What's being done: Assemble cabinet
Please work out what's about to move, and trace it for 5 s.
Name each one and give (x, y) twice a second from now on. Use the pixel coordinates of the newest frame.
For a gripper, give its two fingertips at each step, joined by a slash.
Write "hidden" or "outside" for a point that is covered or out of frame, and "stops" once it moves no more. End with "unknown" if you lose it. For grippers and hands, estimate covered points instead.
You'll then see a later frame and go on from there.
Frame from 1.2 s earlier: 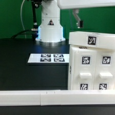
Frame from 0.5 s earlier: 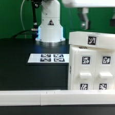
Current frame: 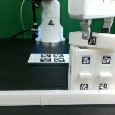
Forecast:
white cabinet top with marker tags: (95, 40) (97, 41) (97, 41) (94, 42) (96, 42) (98, 41) (98, 42) (97, 42) stops
gripper: (89, 37)/(104, 34) (88, 37)/(102, 35) (85, 36)/(107, 37) (85, 36)/(107, 38) (89, 36)/(101, 39) (93, 35)/(98, 38) (90, 27)/(106, 32) (85, 25)/(113, 29) (88, 26)/outside (93, 28)/outside (94, 31)/(114, 31)

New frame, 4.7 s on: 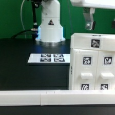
white cabinet top with marker tags: (96, 42) (96, 42) (96, 42) (96, 42) (96, 42) (96, 42) (96, 42) (98, 42) (97, 42) (94, 42) (97, 42)
gripper: (92, 29)/(113, 28) (98, 32)/outside (94, 31)/(113, 32) (94, 29)/(106, 29) (99, 32)/(101, 31) (96, 41)/(100, 38) (94, 40)/(101, 39) (89, 39)/(106, 41) (88, 38)/(111, 41) (86, 38)/(106, 43) (88, 38)/(100, 42)

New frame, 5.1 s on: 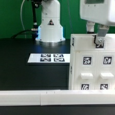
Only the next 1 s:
gripper: (90, 38)/(99, 42) (91, 38)/(98, 43) (94, 16)/(106, 15)

